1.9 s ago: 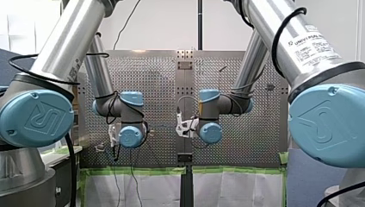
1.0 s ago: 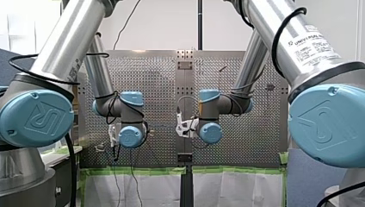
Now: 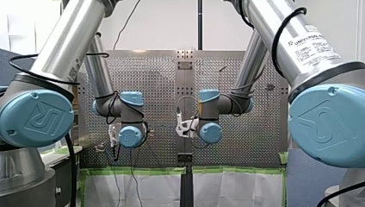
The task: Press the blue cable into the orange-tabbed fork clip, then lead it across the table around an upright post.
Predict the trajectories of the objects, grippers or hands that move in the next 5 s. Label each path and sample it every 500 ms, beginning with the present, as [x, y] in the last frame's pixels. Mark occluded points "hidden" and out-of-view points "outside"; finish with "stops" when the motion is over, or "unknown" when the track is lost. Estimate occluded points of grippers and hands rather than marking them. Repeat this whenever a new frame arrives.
robot's left gripper: [143, 126] [143, 126] [143, 126] [143, 126] [144, 127] [145, 130] [145, 130] [145, 130] [140, 128] [138, 131] [134, 138]
robot's right gripper: [196, 122] [196, 122] [196, 122] [196, 122] [196, 122] [196, 122] [194, 131] [197, 149] [196, 134] [190, 129] [188, 138]

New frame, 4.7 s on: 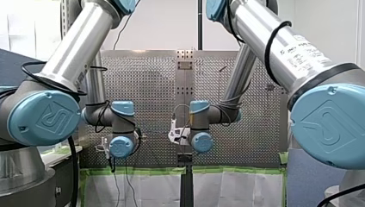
blue cable: [127, 164] [125, 167] [123, 170] [122, 170] [122, 168] [123, 167] [123, 165] [123, 164] stops
robot's left gripper: [137, 133] [132, 140] [132, 147] [127, 155] [131, 146] [132, 144] [133, 142] [132, 139] [129, 140] [126, 147] [124, 145]
robot's right gripper: [188, 131] [190, 145] [196, 159] [195, 153] [194, 148] [199, 148] [200, 147] [202, 144] stops

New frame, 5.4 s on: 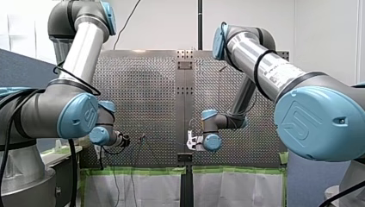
robot's left gripper: [128, 141] [136, 142] [145, 138] [143, 139] [136, 139] [131, 139] [136, 142] [137, 143] [138, 142] [141, 144] [152, 141]

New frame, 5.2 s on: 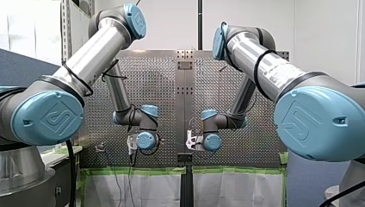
blue cable: [131, 162] [130, 162] [128, 162] [128, 162] [128, 161] [130, 159] [135, 155] [137, 150] [139, 143] [142, 136] [143, 131]
robot's left gripper: [156, 139] [156, 138] [157, 142] [155, 142] [154, 142] [156, 135] [159, 122] [160, 108] [161, 84] [161, 57] [169, 49]
robot's right gripper: [203, 143] [202, 143] [202, 144] [202, 144] [203, 144] [204, 134] [203, 117] [203, 99] [203, 77] [206, 51] [216, 32]

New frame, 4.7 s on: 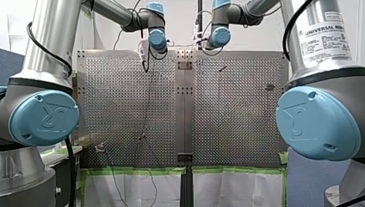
blue cable: [143, 133] [143, 130] [144, 128] [145, 128] [147, 129] [148, 127] [150, 125] [151, 126] [152, 126] [153, 127] [155, 126]
robot's left gripper: [163, 48] [171, 44] [184, 42] [195, 50] [202, 56] [207, 55] [209, 54] [209, 61] [207, 72] [207, 76] [206, 82]
robot's right gripper: [209, 43] [219, 32] [227, 34] [232, 41] [240, 45] [246, 51] [252, 49] [254, 52] [256, 58] [255, 66] [254, 85]

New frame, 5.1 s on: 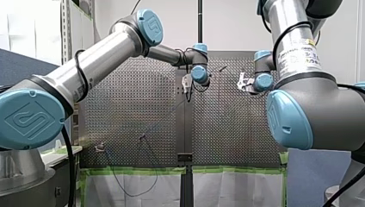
blue cable: [156, 125] [163, 121] [169, 117] [175, 114] [180, 111] [182, 110] stops
robot's left gripper: [206, 82] [208, 82] [208, 81] [207, 81] [207, 82] [207, 82] [208, 82] [208, 85] [208, 88] [207, 90] [205, 86]
robot's right gripper: [254, 90] [256, 117] [263, 134] [272, 147] [275, 160] [276, 169] [275, 166] stops

